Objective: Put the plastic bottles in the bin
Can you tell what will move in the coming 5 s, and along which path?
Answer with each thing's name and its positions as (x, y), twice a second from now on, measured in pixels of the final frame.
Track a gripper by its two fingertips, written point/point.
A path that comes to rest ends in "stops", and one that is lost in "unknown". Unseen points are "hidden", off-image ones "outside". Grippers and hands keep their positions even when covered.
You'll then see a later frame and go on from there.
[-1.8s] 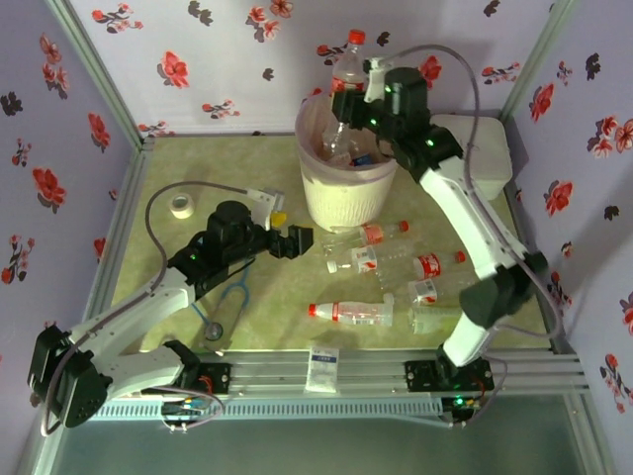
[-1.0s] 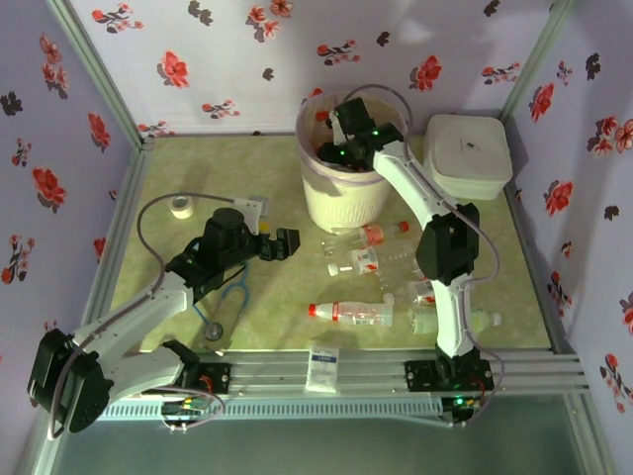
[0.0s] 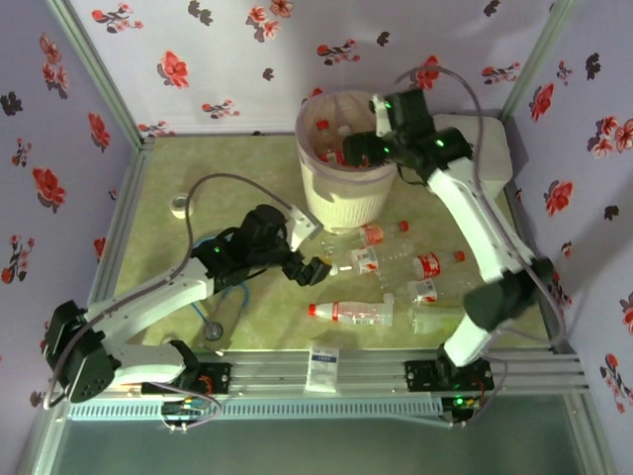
white bottle with red cap: (353, 313) (353, 313) (351, 308) (349, 303) (347, 298) (337, 267) (327, 235) (317, 204) (337, 151) (356, 119) (352, 137)
robot's left gripper: (305, 236)/(330, 262) (342, 282)/(350, 315) (341, 297)/(345, 327) (342, 302)/(344, 321) (333, 288)/(337, 305) (302, 231)/(312, 238) (306, 214)/(315, 216) (310, 216)/(319, 219) (303, 219)/(319, 226) (292, 230)/(312, 235) (291, 239)/(313, 244)
robot's right gripper: (352, 146)/(388, 141) (428, 187)/(466, 199) (428, 194)/(463, 209) (429, 195)/(464, 210) (423, 192)/(456, 206) (361, 193)/(382, 192) (311, 209)/(327, 204) (311, 202)/(321, 199) (334, 145)/(344, 143) (354, 104)/(369, 103) (350, 154)/(362, 151)

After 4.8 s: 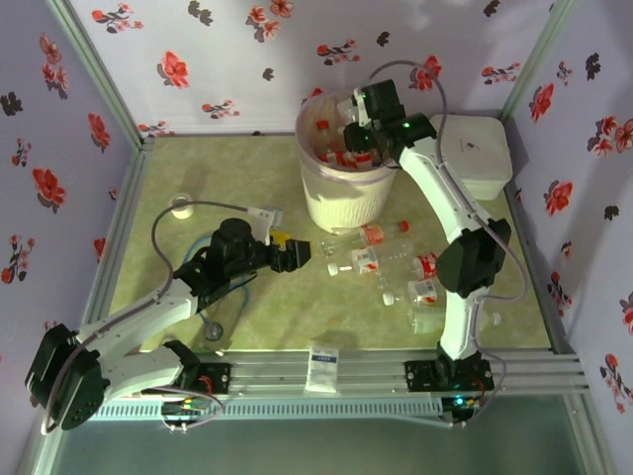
white bottle with red cap: (354, 135) (349, 140) (344, 145) (341, 148) stops
pale green bottle with white cap: (452, 320) (452, 320) (452, 320) (452, 320) (452, 320) (452, 320) (447, 306) (451, 278) (461, 240) (406, 136) (363, 115)
clear bottle with white cap: (432, 290) (432, 290) (432, 290) (432, 290) (432, 290) (431, 290) (419, 284) (416, 285) (420, 292) (426, 300) (428, 303)
clear cola bottle with red cap: (419, 267) (419, 267) (419, 267) (419, 267) (419, 267) (419, 267) (419, 257) (419, 254) (419, 257) (423, 264) (425, 267)
robot's left gripper: (289, 236)/(311, 241) (292, 240)/(314, 246) (304, 242)/(328, 253) (310, 243)/(335, 257) (312, 243)/(337, 259) (313, 242)/(337, 255) (312, 240)/(336, 253) (314, 236)/(338, 248) (312, 235)/(337, 246) (307, 240)/(332, 248) (285, 237)/(311, 242)
robot's right gripper: (352, 136)/(365, 134) (340, 159)/(355, 155) (334, 155)/(366, 148) (395, 166)/(434, 172) (458, 257)/(491, 282) (446, 297)/(467, 326) (428, 301)/(443, 325) (438, 287)/(448, 303) (448, 232)/(460, 245) (399, 132)/(414, 138) (344, 120)/(359, 119)

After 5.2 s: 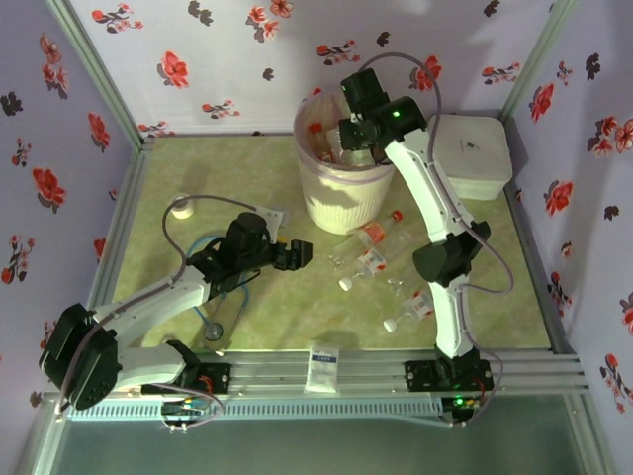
white bottle with red cap: (341, 151) (334, 155) (326, 159) stops
clear bottle with white cap: (427, 302) (427, 302) (427, 302) (427, 302) (427, 302) (427, 302) (427, 302) (427, 302) (431, 294) (435, 284) (449, 241)
robot's left gripper: (284, 239)/(310, 244) (284, 239)/(310, 244) (284, 240)/(310, 244) (286, 242)/(311, 246) (285, 241)/(311, 245) (287, 240)/(312, 245) (292, 245)/(317, 251) (298, 239)/(323, 244) stops
robot's right gripper: (351, 135)/(365, 134) (349, 158)/(371, 156) (351, 123)/(388, 123) (347, 128)/(361, 128) (338, 130)/(354, 130) (383, 110)/(424, 118) (437, 203)/(471, 227) (434, 277)/(458, 306) (417, 291)/(435, 318) (421, 285)/(432, 301) (450, 235)/(462, 249)

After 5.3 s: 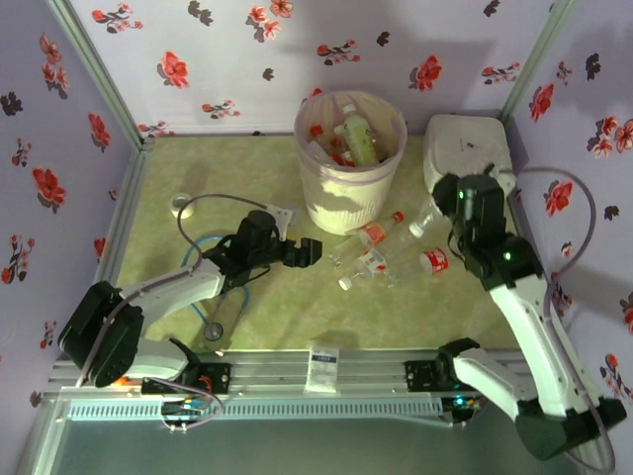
pale green bottle with white cap: (360, 138) (360, 138) (360, 138) (359, 138) (350, 140) (338, 143) (334, 145) stops
clear bottle with white cap: (457, 197) (389, 83) (369, 117) (372, 132) (369, 144) (365, 150) stops
robot's left gripper: (294, 237)/(320, 242) (283, 238)/(310, 243) (273, 240)/(301, 245) (273, 241)/(301, 245) (275, 244)/(303, 248) (276, 244)/(304, 248) (277, 244)/(305, 248) (283, 234)/(311, 238) stops
robot's right gripper: (449, 178)/(463, 191) (379, 80)/(398, 82) (354, 121)/(372, 117) (355, 133)/(388, 127) (364, 116)/(389, 114) (355, 131)/(373, 130) (368, 116)/(408, 118) (445, 199)/(480, 221) (422, 243)/(441, 272) (412, 248)/(429, 275) (414, 254)/(427, 273)

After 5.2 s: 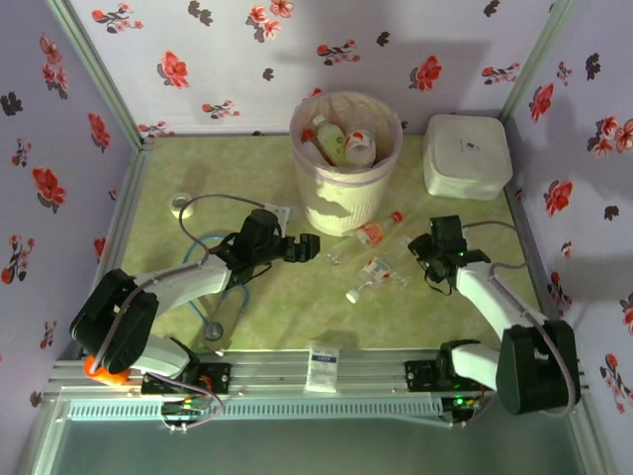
clear cola bottle with red cap: (321, 157) (321, 157) (321, 157) (321, 157) hidden hidden hidden hidden (304, 158) (307, 160) (309, 160)
white bottle with red cap: (316, 159) (316, 159) (316, 159) (315, 155) (306, 150) (310, 154) (305, 154) (300, 154) (295, 154) (301, 156) (304, 157)
pale green bottle with white cap: (332, 143) (332, 143) (332, 143) (332, 144) (321, 145) (329, 147) (323, 146) (317, 145) (312, 143) (316, 146) (318, 146)
clear bottle with white cap: (360, 148) (360, 148) (360, 148) (358, 152) (352, 156) (360, 157) (354, 156) (348, 154) (342, 152) (347, 155) (349, 155)
clear cola bottle with red cap: (426, 257) (436, 226) (424, 106) (373, 119) (339, 132) (343, 132) (337, 129) (331, 127) (325, 125) (332, 128) (334, 129)
white bin with plastic liner: (344, 161) (344, 161) (344, 161) (344, 161) (337, 161) (341, 163) (335, 162) (329, 161) (322, 159) (329, 161) (331, 161)
robot's left gripper: (290, 235)/(317, 237) (290, 235)/(316, 237) (276, 237)/(303, 238) (264, 239)/(292, 240) (265, 243)/(293, 244) (269, 242)/(297, 243) (270, 242)/(297, 243) (270, 243)/(298, 243) (272, 241)/(300, 241) (274, 243)/(302, 243) (284, 240)/(311, 240)
robot's right gripper: (418, 247)/(429, 262) (432, 217)/(445, 229) (413, 100)/(428, 107) (363, 116)/(377, 119) (334, 140)/(348, 141) (335, 145)/(362, 146) (354, 121)/(375, 122) (331, 127)/(343, 129) (316, 132)/(341, 135) (370, 113)/(405, 123) (427, 179)/(460, 199)

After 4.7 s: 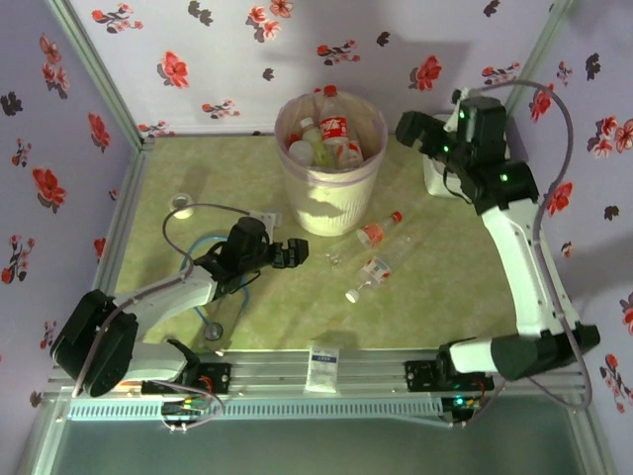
clear bottle with white cap: (382, 266) (382, 266) (382, 266) (381, 261) (380, 255) (337, 233) (327, 226) (323, 225) (318, 227) (322, 202) (360, 122)
robot's left gripper: (277, 241)/(305, 241) (286, 239)/(313, 239) (285, 237)/(311, 238) (281, 236)/(308, 238) (283, 219)/(312, 227) (316, 232)/(337, 251) (325, 230)/(338, 240) (310, 232)/(324, 243) (307, 236)/(319, 250) (303, 222)/(326, 246) (284, 204)/(314, 230)
robot's right gripper: (407, 119)/(443, 134) (421, 211)/(447, 231) (395, 229)/(417, 251) (394, 236)/(410, 253) (391, 217)/(404, 228) (337, 190)/(349, 190) (326, 184)/(337, 182) (342, 173)/(370, 175) (320, 199)/(343, 200) (326, 183)/(339, 183) (386, 72)/(404, 73)

